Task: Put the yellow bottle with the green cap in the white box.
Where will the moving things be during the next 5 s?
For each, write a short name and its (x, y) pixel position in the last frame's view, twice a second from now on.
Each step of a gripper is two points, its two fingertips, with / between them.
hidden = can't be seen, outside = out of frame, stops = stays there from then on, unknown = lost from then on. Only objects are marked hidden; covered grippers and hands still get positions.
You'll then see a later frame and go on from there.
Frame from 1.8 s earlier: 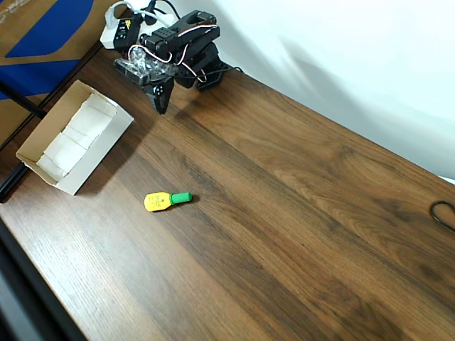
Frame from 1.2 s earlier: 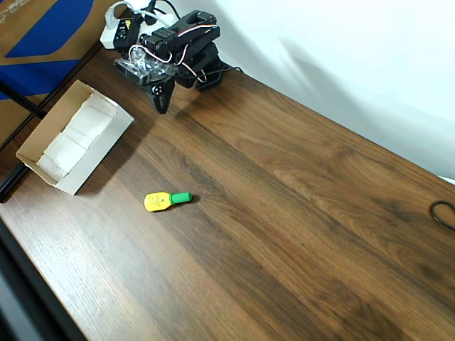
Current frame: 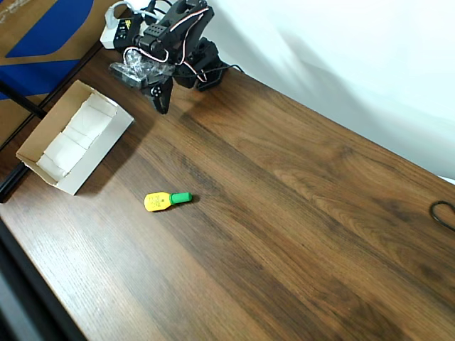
gripper: (132, 123)/(132, 123) (118, 121)/(118, 121) (86, 113)/(86, 113) (109, 141)/(120, 142) (144, 169)/(160, 168) (127, 175)/(145, 176) (143, 201)/(161, 200) (166, 209)/(184, 207) (148, 208)/(168, 208) (148, 218)/(169, 218) (161, 227)/(182, 227)

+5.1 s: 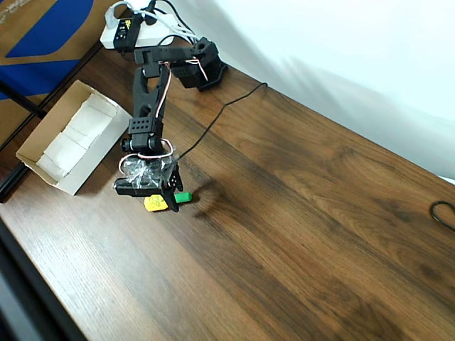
yellow bottle with green cap: (166, 201) (166, 201) (159, 195) (152, 189) (130, 172) (98, 146) (77, 124) (73, 111) (65, 101) (70, 106) (66, 118)
gripper: (163, 228)/(184, 227) (173, 226)/(191, 225) (170, 221)/(175, 221) (161, 217)/(165, 217) (138, 210)/(142, 210) (80, 178)/(83, 179) (50, 134)/(53, 135) (40, 121)/(42, 123) (29, 109)/(30, 112) (31, 115)/(32, 117) (21, 133)/(22, 136)

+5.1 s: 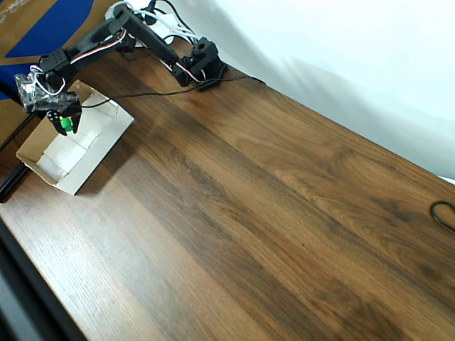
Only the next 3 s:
yellow bottle with green cap: (65, 121) (81, 141) stops
gripper: (25, 136)/(26, 139) (27, 137)/(29, 150) (32, 130)/(32, 133) (73, 103)/(73, 103) (107, 109)/(107, 109) (128, 121)/(128, 121) (139, 123)/(139, 123)

